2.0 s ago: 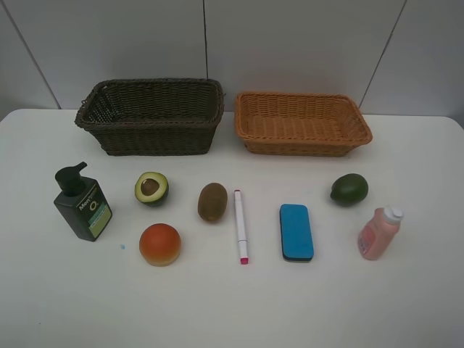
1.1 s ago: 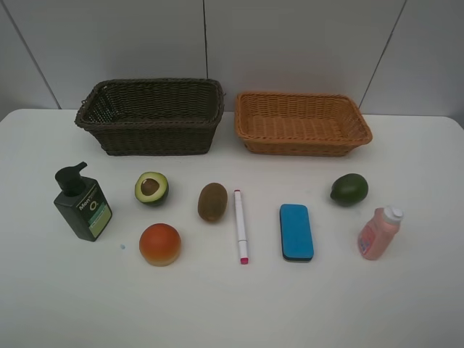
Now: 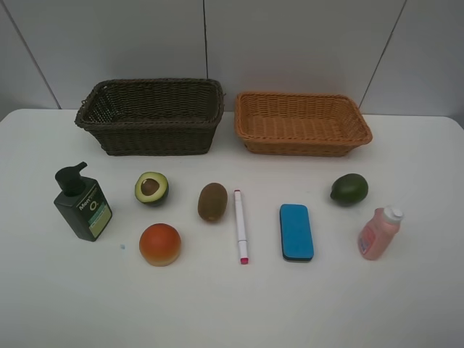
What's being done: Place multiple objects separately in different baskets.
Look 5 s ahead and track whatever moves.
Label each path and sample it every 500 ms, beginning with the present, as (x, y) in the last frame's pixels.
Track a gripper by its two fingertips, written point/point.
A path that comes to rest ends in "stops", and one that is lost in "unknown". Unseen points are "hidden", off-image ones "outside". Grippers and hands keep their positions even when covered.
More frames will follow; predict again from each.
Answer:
dark green pump bottle: (83, 204) (83, 204) (83, 204) (83, 204) (85, 198) (98, 156) (110, 114) (126, 79) (160, 98) (176, 112) (178, 116)
left gripper: outside (0, 185)/(14, 189) (3, 189)/(49, 193) (34, 200)/(82, 205) (49, 199)/(93, 204) (72, 158)/(106, 162) (94, 117)/(119, 121) (113, 81)/(132, 84) (103, 78)/(135, 78) (98, 63)/(135, 59) (142, 93)/(178, 100)

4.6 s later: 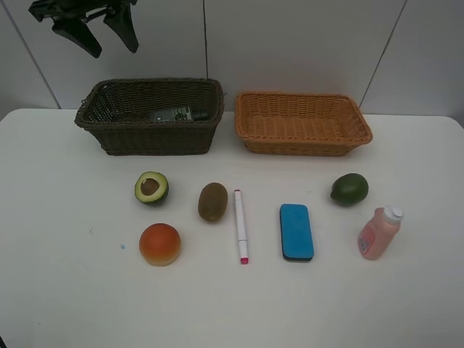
orange-red peach: (160, 244) (160, 244) (160, 244) (160, 244) (160, 244) (160, 244) (161, 246) (165, 247) (168, 246) (184, 213) (230, 132)
left gripper: (97, 57)/(134, 52) (160, 107)/(195, 118) (152, 170)/(188, 190) (148, 193)/(181, 215) (143, 215)/(175, 239) (139, 238)/(168, 264) (139, 245)/(171, 271) (144, 242)/(174, 264) (148, 237)/(175, 254) (164, 206)/(189, 221) (210, 123)/(237, 136)

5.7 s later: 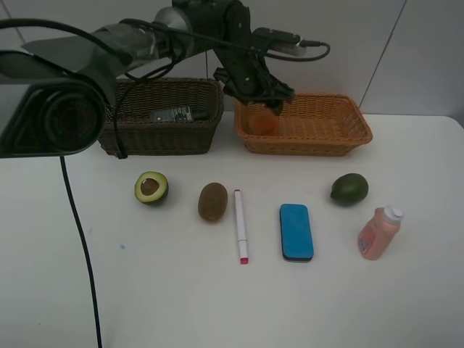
avocado half with pit: (152, 189) (152, 189) (152, 189) (152, 189) (152, 189) (152, 189) (152, 189) (151, 189) (149, 190) (156, 156) (217, 89)
left gripper: (244, 104)/(278, 115) (232, 109)/(269, 122) (218, 91)/(260, 102) (125, 155)/(171, 178) (94, 177)/(141, 193) (111, 191)/(158, 194) (129, 198)/(174, 194) (133, 190)/(175, 185) (134, 201)/(169, 197) (141, 165)/(177, 165) (202, 95)/(237, 94)

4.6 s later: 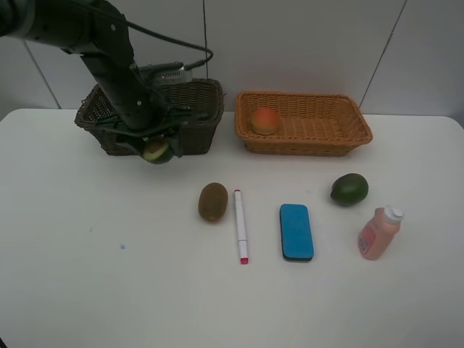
avocado half with pit: (158, 148) (231, 78) (279, 104) (289, 128) (289, 128) (289, 128) (289, 128) (289, 128) (289, 128) (290, 128) (293, 128)
brown kiwi: (212, 202) (212, 202) (212, 202) (212, 202) (212, 202) (212, 202) (212, 202) (211, 203) (210, 203) (228, 178) (250, 148)
left gripper: (142, 156)/(179, 157) (216, 84)/(251, 82) (262, 100)/(294, 105) (257, 109)/(293, 116) (234, 128)/(272, 137) (194, 178)/(237, 189) (183, 200)/(224, 211) (188, 205)/(223, 216) (193, 209)/(222, 220) (214, 174)/(244, 185) (237, 132)/(270, 141)

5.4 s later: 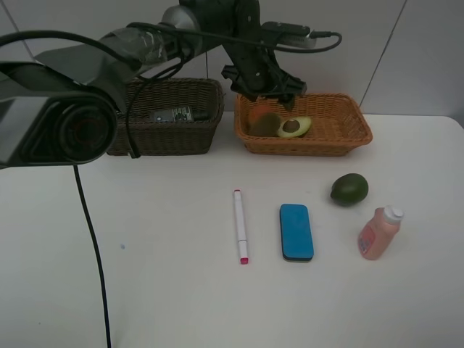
avocado half with pit: (294, 128) (301, 129) (304, 130) stops
brown kiwi: (265, 126) (271, 130) (275, 132) stops
left gripper: (253, 101)/(289, 110) (237, 100)/(277, 109) (189, 92)/(234, 99) (128, 80)/(175, 83) outside outside outside outside outside outside outside
right gripper: outside outside outside outside outside outside outside outside (413, 216)/(452, 211) (375, 212)/(427, 205) (372, 215)/(422, 206)

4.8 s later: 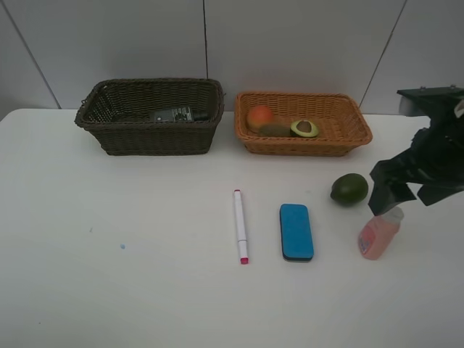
pink bottle with white cap: (379, 233) (379, 233) (379, 233) (379, 232) (368, 208) (327, 124) (232, 94) (189, 101) (175, 116) stops
right gripper: (374, 215)/(425, 205) (366, 223)/(415, 214) (358, 243)/(405, 233) (361, 245)/(397, 239) (367, 221)/(388, 217) (327, 136)/(348, 131) (232, 105)/(250, 98) (190, 98)/(213, 89) (184, 91)/(219, 81) (232, 138)/(275, 124) (265, 173)/(313, 155)

